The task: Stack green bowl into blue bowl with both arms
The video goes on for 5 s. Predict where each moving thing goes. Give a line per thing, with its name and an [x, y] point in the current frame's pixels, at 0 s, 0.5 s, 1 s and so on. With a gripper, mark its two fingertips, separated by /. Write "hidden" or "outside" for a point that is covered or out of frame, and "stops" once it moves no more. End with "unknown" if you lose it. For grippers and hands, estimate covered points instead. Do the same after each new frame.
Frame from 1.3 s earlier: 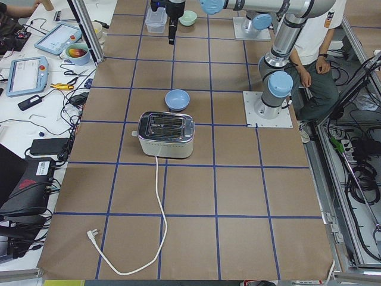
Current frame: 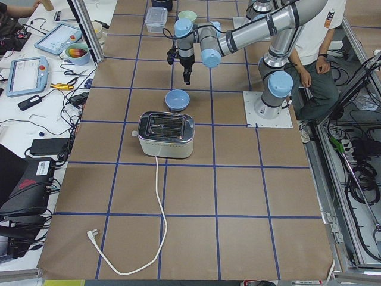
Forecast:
blue bowl: [177, 100] [177, 100] [177, 100] [177, 86] [176, 72] [177, 65] [178, 59] stops
left gripper: [188, 85]/[186, 81] [186, 90]/[184, 87] [183, 96]/[182, 93] [181, 81]/[180, 79] [178, 65]/[178, 64] [177, 58]/[177, 57] [177, 52]/[177, 50] [172, 51]/[172, 49] [168, 52]/[168, 48] [172, 49]/[172, 46] [176, 46]/[176, 43]

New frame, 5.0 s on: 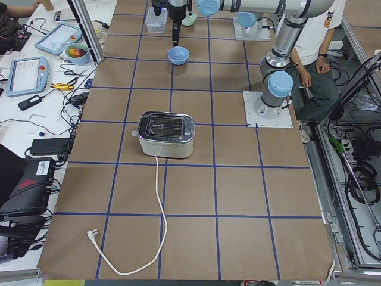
green bowl: [188, 18] [185, 16] [183, 14] [181, 26] [180, 43] [179, 47] [179, 51] stops
right gripper: [190, 16]/[190, 13] [188, 13]/[188, 11] [185, 10]/[185, 8] [183, 22]/[183, 20] [181, 38]/[181, 36] [181, 41]/[181, 39] [180, 45]/[180, 42] [179, 33]/[179, 31] [179, 25]/[179, 22] [178, 21]/[178, 18] [178, 18]/[178, 15]

